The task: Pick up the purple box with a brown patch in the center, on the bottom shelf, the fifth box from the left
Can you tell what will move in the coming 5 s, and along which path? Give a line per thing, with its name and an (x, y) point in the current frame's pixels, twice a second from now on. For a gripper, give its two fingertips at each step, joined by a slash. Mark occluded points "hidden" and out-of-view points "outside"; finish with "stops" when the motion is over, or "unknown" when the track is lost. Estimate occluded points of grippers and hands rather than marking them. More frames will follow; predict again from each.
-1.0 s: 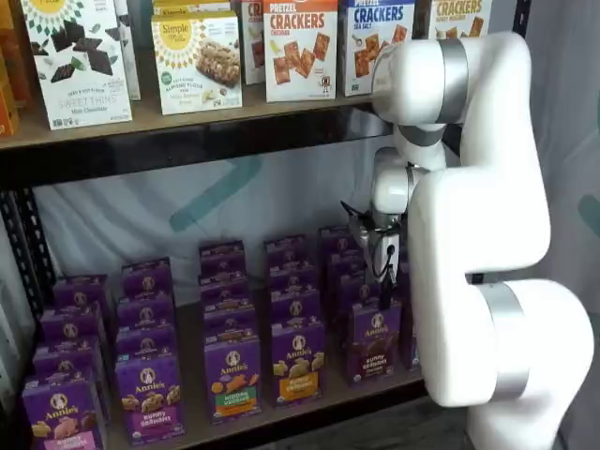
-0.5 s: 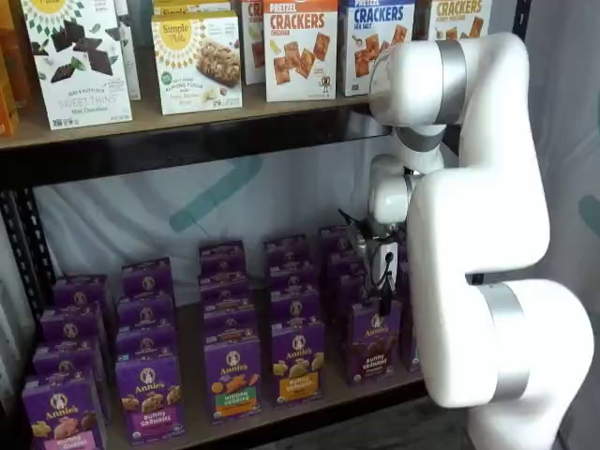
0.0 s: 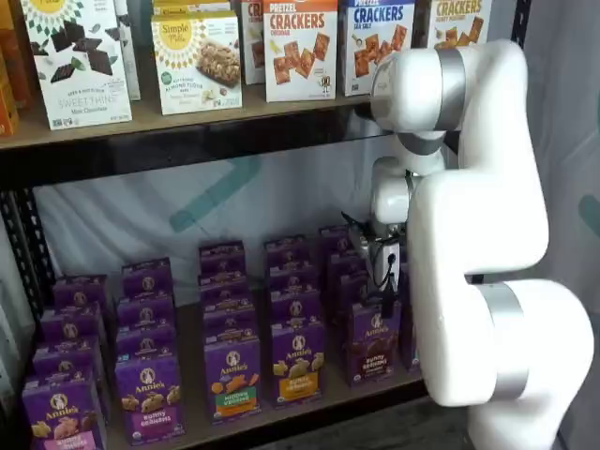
purple chocolate Bunny Grahams box: (373, 342) (373, 342) (373, 342) (373, 342) (373, 342) (374, 341) (376, 342) (380, 345) (379, 357) (373, 374) (364, 381)
robot gripper: (386, 318)/(376, 300) (380, 324)/(370, 307) (380, 329)/(371, 312) (382, 331)/(374, 316) (382, 329)/(376, 319) (382, 328)/(377, 318) (384, 327)/(378, 318) (387, 329)/(382, 320) (387, 341)/(382, 331) (382, 357)/(377, 346) (374, 364)/(368, 352)

